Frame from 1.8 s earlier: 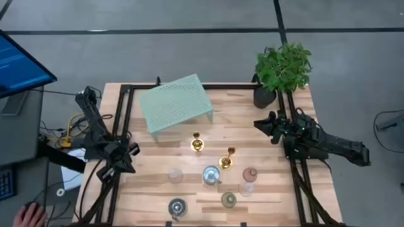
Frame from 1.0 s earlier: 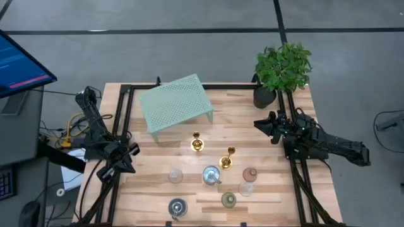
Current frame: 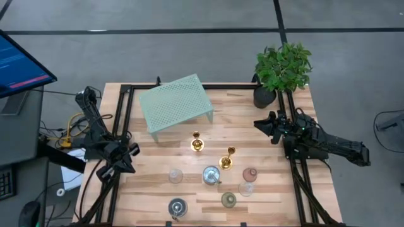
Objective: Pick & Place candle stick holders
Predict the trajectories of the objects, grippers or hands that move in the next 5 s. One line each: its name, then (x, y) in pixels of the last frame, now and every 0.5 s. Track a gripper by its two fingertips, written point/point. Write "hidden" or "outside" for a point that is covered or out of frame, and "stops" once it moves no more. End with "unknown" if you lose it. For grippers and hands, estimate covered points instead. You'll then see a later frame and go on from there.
tall gold candlestick holder: (227, 160) (227, 160) (227, 160) (227, 160) (227, 160) (227, 160) (227, 160) (227, 160) (227, 160) (227, 144) (223, 110)
left gripper: (135, 173)/(136, 172) (138, 168)/(138, 167) (144, 158)/(144, 156) (146, 153)/(146, 152) (146, 153)/(146, 151) (147, 150)/(147, 149) stops
right gripper: (254, 122)/(254, 125) (254, 122)/(254, 125) (254, 120)/(254, 122) (266, 110)/(265, 112) (258, 132)/(259, 137) (249, 144)/(250, 153) (237, 150)/(238, 162) (226, 152)/(229, 162) (223, 154)/(225, 159) (223, 139)/(224, 141) (221, 105)/(222, 107)

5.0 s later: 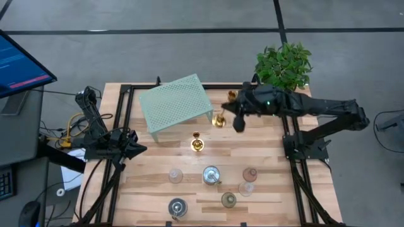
tall gold candlestick holder: (223, 110) (201, 84) (189, 74) (190, 71) stops
right gripper: (221, 105)/(222, 107) (198, 78)/(198, 81) (186, 68)/(185, 71) (188, 65)/(186, 68) (189, 62)/(188, 65) (190, 61)/(189, 63) (189, 61)/(188, 64) (189, 62)/(188, 64) (190, 62)/(188, 65) (192, 61)/(187, 69) (205, 59)/(197, 72)

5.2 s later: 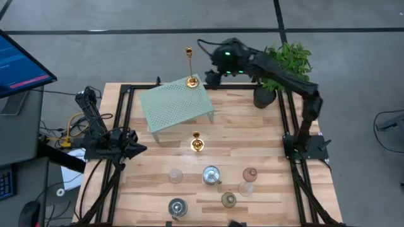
short gold candlestick holder: (197, 143) (197, 143) (197, 143) (197, 143) (197, 143) (197, 143) (197, 143) (198, 143) (206, 123) (210, 97) (203, 89)
right gripper: (212, 59)/(205, 74) (239, 102)/(235, 114) (241, 138)/(236, 150) (217, 136)/(214, 148) (206, 134)/(203, 145) (198, 135)/(196, 145) (196, 136)/(195, 143) (196, 138)/(196, 141) (206, 117)/(206, 119) (208, 92)/(207, 94) (201, 84)/(201, 86)

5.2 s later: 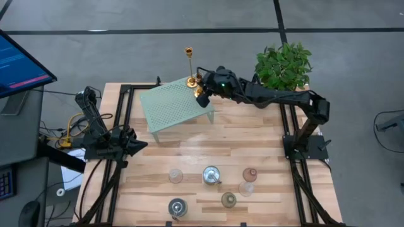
right gripper: (198, 82)/(197, 84) (197, 83)/(196, 85) (197, 85)/(197, 87) (198, 87)/(197, 89) (198, 88)/(196, 90) (198, 88)/(196, 91) (199, 87)/(196, 91) (201, 85)/(197, 93) (224, 92)/(219, 103) (232, 124)/(228, 135) (219, 154)/(217, 164)

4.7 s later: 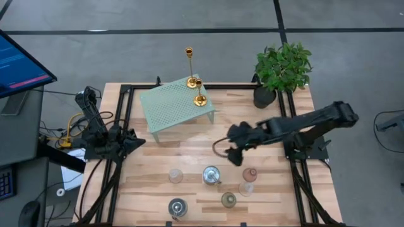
shiny steel cup: (211, 175) (211, 175) (207, 168) (202, 160) (196, 155) (187, 155) (181, 152) (179, 149) (181, 144) (181, 138) (181, 138)
left gripper: (146, 141)/(146, 140) (146, 141)/(146, 139) (146, 141)/(146, 140) (147, 142)/(147, 141) (147, 142)/(147, 141) (148, 141)/(148, 140) (147, 155)/(147, 154) (134, 174)/(134, 172) (137, 172)/(137, 170) (148, 140)/(148, 137) (154, 153)/(154, 151)
right gripper: (228, 141)/(225, 152) (213, 162)/(212, 172) (208, 156)/(207, 164) (203, 150)/(202, 156) (197, 146)/(196, 150) (189, 146)/(188, 150) (182, 143)/(182, 147) (181, 140)/(180, 144) (182, 135)/(181, 140) (194, 120)/(191, 130) (218, 131)/(215, 138)

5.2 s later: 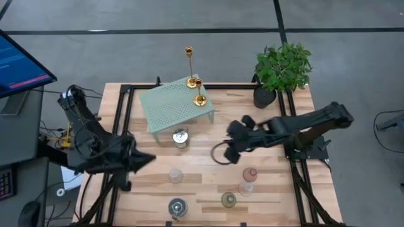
left gripper: (156, 158)/(156, 156) (197, 139)/(197, 137) (188, 144)/(193, 138) (185, 148)/(191, 140) (181, 151)/(188, 142) (181, 151)/(189, 141) (177, 148)/(184, 137) (176, 146)/(183, 135) (178, 146)/(183, 136) (178, 147)/(182, 139) (179, 146)/(181, 142)
right gripper: (227, 135)/(224, 141) (237, 129)/(235, 135) (249, 135)/(246, 141) (249, 138)/(246, 143) (249, 140)/(246, 146) (246, 142)/(243, 148) (244, 140)/(241, 146) stops

